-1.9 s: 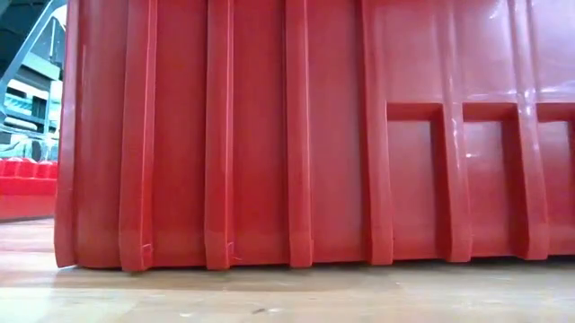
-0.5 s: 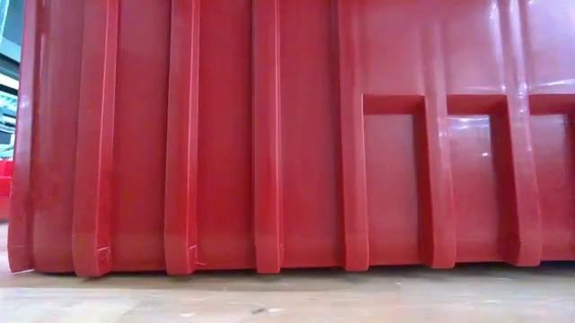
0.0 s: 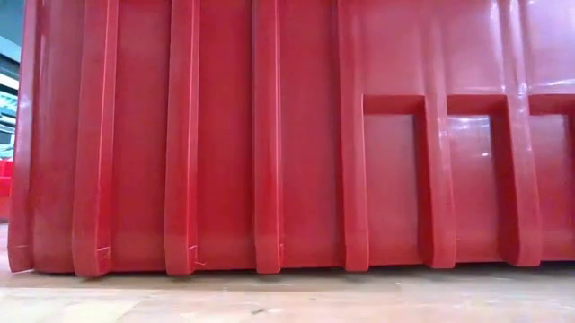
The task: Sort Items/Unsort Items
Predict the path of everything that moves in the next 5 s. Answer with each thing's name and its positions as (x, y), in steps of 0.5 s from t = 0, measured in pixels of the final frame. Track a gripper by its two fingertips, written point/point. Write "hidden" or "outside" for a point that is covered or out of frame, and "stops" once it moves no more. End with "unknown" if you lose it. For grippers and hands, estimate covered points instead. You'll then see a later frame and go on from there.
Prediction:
red ribbed plastic bin: (328, 103) (328, 103) (364, 103) (400, 103) (436, 103) stops

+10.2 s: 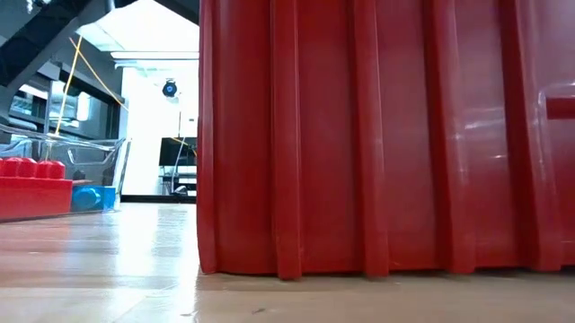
red ribbed plastic bin: (439, 103) (424, 103) (415, 104) (413, 104) (413, 104) (413, 104) (416, 104) (420, 103) (419, 103) (401, 104) (382, 105)

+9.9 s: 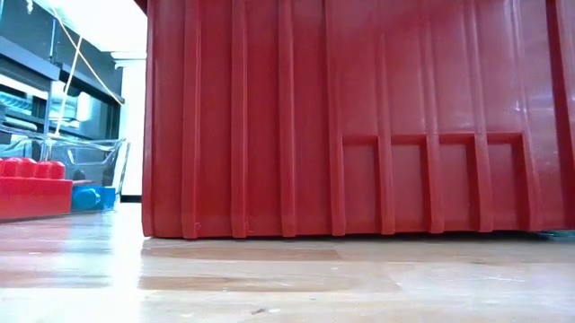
red ribbed plastic bin: (383, 105) (382, 105) (381, 105) (380, 105) (374, 105) (362, 105) (346, 105) (350, 105) (359, 105) (368, 105) (376, 105)

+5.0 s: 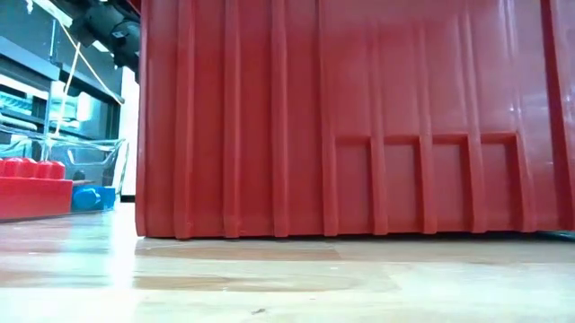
red ribbed plastic bin: (376, 105) (387, 105) (394, 105) (404, 105) (411, 105) (413, 104) (404, 104) (401, 104) (408, 104) stops
black robot gripper: (216, 138)/(247, 99) (221, 145)/(253, 105) (226, 151)/(257, 110) (231, 160)/(263, 118) (234, 165)/(267, 122) (232, 159)/(266, 116) (225, 161)/(258, 118) (222, 165)/(255, 123) (224, 168)/(257, 126) stops

